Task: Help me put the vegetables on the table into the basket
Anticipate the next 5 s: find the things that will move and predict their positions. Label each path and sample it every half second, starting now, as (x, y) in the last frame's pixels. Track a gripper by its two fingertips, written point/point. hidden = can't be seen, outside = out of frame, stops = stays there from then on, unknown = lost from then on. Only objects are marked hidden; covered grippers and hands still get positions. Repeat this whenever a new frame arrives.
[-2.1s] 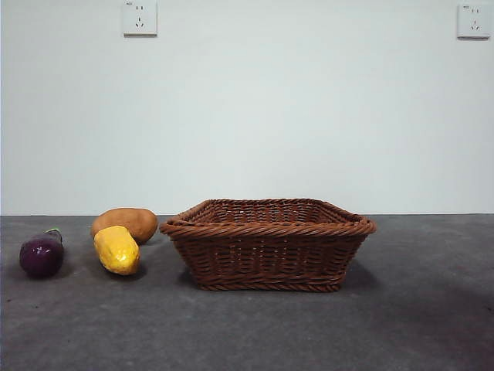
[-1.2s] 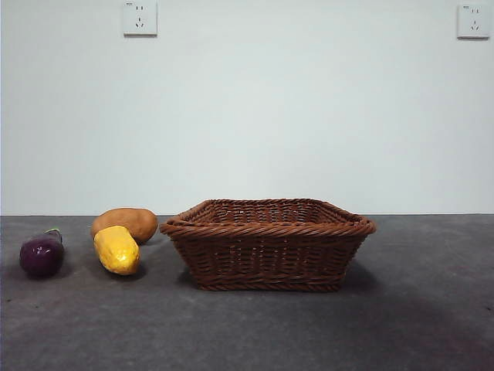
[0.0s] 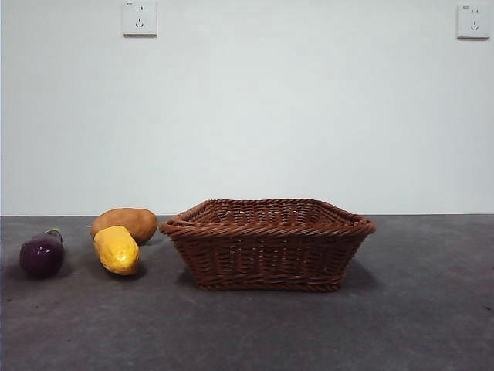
brown wicker basket: (267, 244) (267, 244) (267, 244) (267, 244) (267, 244) (267, 244) (285, 240) (311, 151) (364, 129) (357, 131) (366, 133)
left gripper: outside outside outside outside outside outside outside outside outside (68, 151)/(146, 138) (78, 217)/(159, 203)
right gripper: outside outside outside (374, 60)/(438, 106) (325, 152)/(387, 180) (303, 211)/(357, 228) (317, 223)/(325, 223) (332, 127)/(341, 126) (374, 96)/(382, 95) (363, 95)/(370, 93) (371, 96)/(378, 94)

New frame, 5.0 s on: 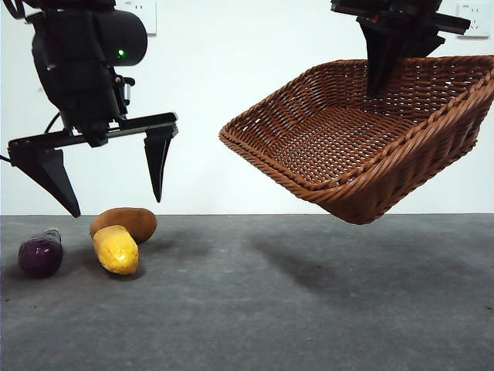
brown wicker basket: (366, 133) (359, 131) (355, 130) (351, 128) (355, 131) (348, 167) (307, 171) (301, 177) (309, 172) (324, 163) (325, 162)
yellow corn cob: (117, 250) (117, 250) (123, 251) (130, 250) (134, 210) (164, 29) (281, 114) (295, 175) (303, 171) (325, 160) (337, 160)
left gripper: (77, 216)/(158, 202) (95, 239)/(167, 224) (104, 252)/(159, 240) (114, 245)/(149, 244) (122, 196)/(158, 201) (155, 14)/(195, 13) (279, 104)/(313, 96) (292, 157)/(333, 158) (249, 97)/(326, 57) (86, 113)/(121, 120) (110, 188)/(132, 196)
right gripper: (371, 97)/(378, 94) (363, 93)/(370, 91) (360, 91)/(367, 89) (357, 90)/(364, 87) (360, 92)/(367, 90) (353, 130)/(360, 128) (317, 134)/(325, 132) (314, 134)/(322, 133) (318, 134)/(326, 132) (329, 134)/(337, 132) (330, 128)/(337, 127)

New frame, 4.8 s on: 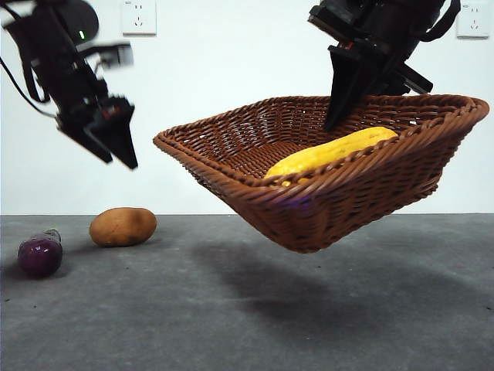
brown wicker basket: (322, 165) (329, 158) (329, 159) (337, 162) (332, 164) (311, 163) (313, 165) (314, 163) (331, 161) (339, 162) (336, 162)
yellow corn cob: (330, 162) (345, 158) (345, 158) (352, 159) (346, 156) (323, 151) (328, 152) (331, 153) (351, 153) (363, 153) (360, 152)
brown potato: (123, 227) (124, 227) (126, 222) (128, 98) (176, 32) (284, 116) (279, 144) (277, 146) (298, 145) (309, 145) (306, 144)
purple eggplant: (42, 254) (42, 254) (42, 254) (42, 254) (42, 254) (42, 254) (42, 254) (42, 254) (42, 254) (42, 254) (55, 142)
left gripper: (110, 162)/(135, 169) (110, 219)/(128, 229) (126, 236)/(137, 243) outside outside (257, 130)/(313, 130) (147, 86)/(230, 94) (16, 74)/(104, 83) (4, 206)/(86, 203) (10, 260)/(75, 258) (34, 149)/(80, 153)
right gripper: (326, 130)/(333, 128) (334, 127)/(342, 125) (335, 127)/(342, 125) (341, 132)/(349, 131) (336, 133)/(343, 132) (316, 128)/(324, 126) (319, 129)/(326, 128) (319, 130)/(327, 129) (337, 131)/(344, 129) (344, 131)/(352, 130) (342, 131)/(350, 129)

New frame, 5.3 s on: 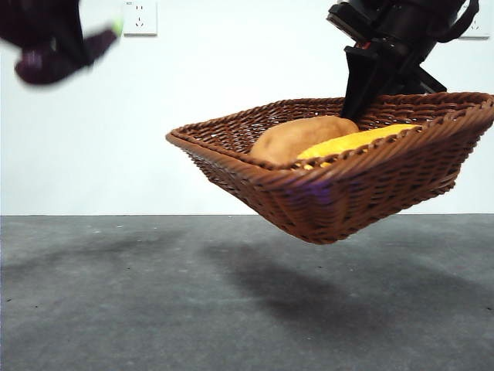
brown wicker basket: (334, 162) (250, 199) (230, 195) (228, 203) (227, 193) (284, 140) (395, 140) (420, 209) (421, 242) stops
yellow corn cob: (357, 151) (281, 174) (261, 161) (255, 173) (251, 162) (273, 124) (380, 137) (420, 210) (428, 243) (428, 247) hidden
brown potato: (304, 143) (218, 166) (197, 147) (194, 157) (193, 152) (239, 114) (356, 124) (386, 197) (391, 225) stops
purple eggplant: (66, 56) (71, 21) (158, 130) (153, 168) (154, 166) hidden (360, 132) (372, 192) (375, 223) (375, 228) (375, 228)
left gripper: (50, 58)/(87, 66) (33, 10)/(70, 37) (127, 144)/(159, 134) (117, 172)/(168, 151) outside outside outside outside outside outside outside
right gripper: (340, 131)/(348, 129) (271, 150)/(280, 149) (250, 136)/(260, 135) (252, 142)/(262, 141) (254, 142)/(264, 140) (311, 106)/(319, 106) (416, 113)/(423, 113) (441, 186)/(448, 186) (439, 228)/(457, 231) (438, 186)/(480, 197) (462, 64)/(487, 82)

